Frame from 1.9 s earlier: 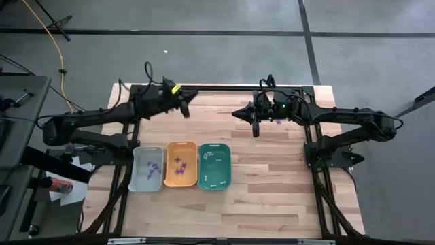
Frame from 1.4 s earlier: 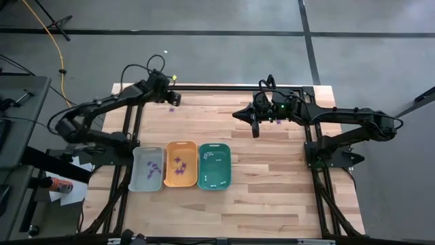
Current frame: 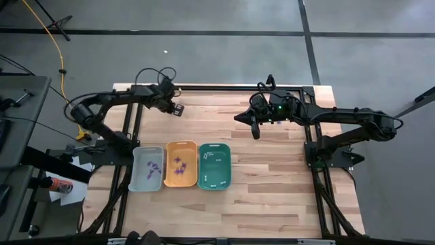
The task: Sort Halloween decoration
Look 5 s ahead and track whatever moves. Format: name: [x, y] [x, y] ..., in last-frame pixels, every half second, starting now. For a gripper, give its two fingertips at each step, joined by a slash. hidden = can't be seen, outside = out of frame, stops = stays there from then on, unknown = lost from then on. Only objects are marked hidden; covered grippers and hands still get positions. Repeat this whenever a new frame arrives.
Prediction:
purple toy spider: hidden [184, 84] [194, 112] [196, 112] [196, 116] [190, 133] hidden hidden hidden hidden [188, 159]
robot's left gripper: [172, 111]/[173, 111] [182, 84]/[182, 84] [192, 110]/[192, 110] [196, 111]/[196, 111] [196, 111]/[196, 111] [190, 130]/[190, 130] [178, 158]/[178, 158] [183, 160]/[183, 160] [184, 160]/[184, 161] [184, 157]/[183, 164] [198, 121]/[198, 127]

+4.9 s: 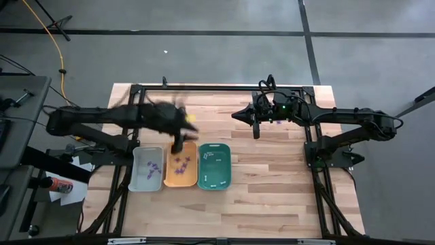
purple toy spider: [279, 122] [279, 122] [279, 122] [279, 122] [279, 122] [279, 122] [279, 122] hidden hidden [248, 101] [240, 116]
robot's left gripper: [197, 135]/[197, 141] [197, 110]/[197, 110] [199, 111]/[199, 111] [199, 111]/[199, 111] [199, 111]/[199, 111] [200, 112]/[200, 112] [199, 111]/[199, 111] [199, 110]/[199, 110] [196, 105]/[196, 105] [195, 105]/[195, 105] [196, 115]/[196, 115]
robot's right gripper: [232, 116]/[232, 116] [232, 115]/[232, 115] [232, 114]/[232, 114] [232, 114]/[232, 114] [248, 93]/[248, 93] [270, 101]/[274, 101] [279, 120]/[285, 120] [280, 122]/[281, 122] [272, 107]/[272, 107] [251, 97]/[251, 97] [241, 117]/[241, 117]

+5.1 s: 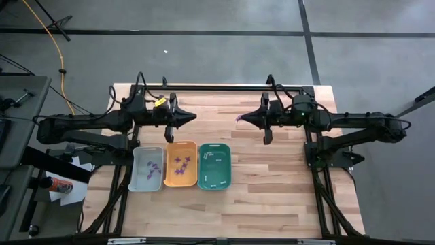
purple toy spider: [239, 118] [239, 118] [238, 118] [233, 121] [209, 137] [188, 148] [187, 156] [186, 162] stops
robot's left gripper: [197, 116]/[197, 116] [197, 116]/[197, 116] [197, 115]/[197, 115] [196, 113]/[196, 113] [196, 106]/[196, 106] [195, 104]/[195, 104] [194, 103]/[194, 103] [191, 100]/[191, 100] [193, 108]/[193, 108] [192, 117]/[192, 117] [178, 118]/[178, 118]
robot's right gripper: [241, 117]/[241, 117] [241, 117]/[241, 117] [241, 117]/[241, 117] [239, 118]/[239, 118] [211, 138]/[211, 138] [188, 147]/[188, 147] [187, 154]/[187, 150] [212, 158]/[211, 154] [241, 147]/[241, 147] [249, 118]/[249, 118] [250, 115]/[250, 115]

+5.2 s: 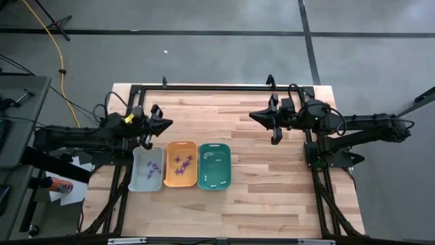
robot's left gripper: [174, 122]/[174, 122] [173, 129]/[173, 129] [174, 132]/[174, 132] [176, 134]/[176, 134] stops
robot's right gripper: [250, 114]/[250, 114] [250, 115]/[250, 115] [265, 125]/[265, 125] [273, 134]/[273, 134] [267, 140]/[267, 140] [267, 145]/[267, 145] stops

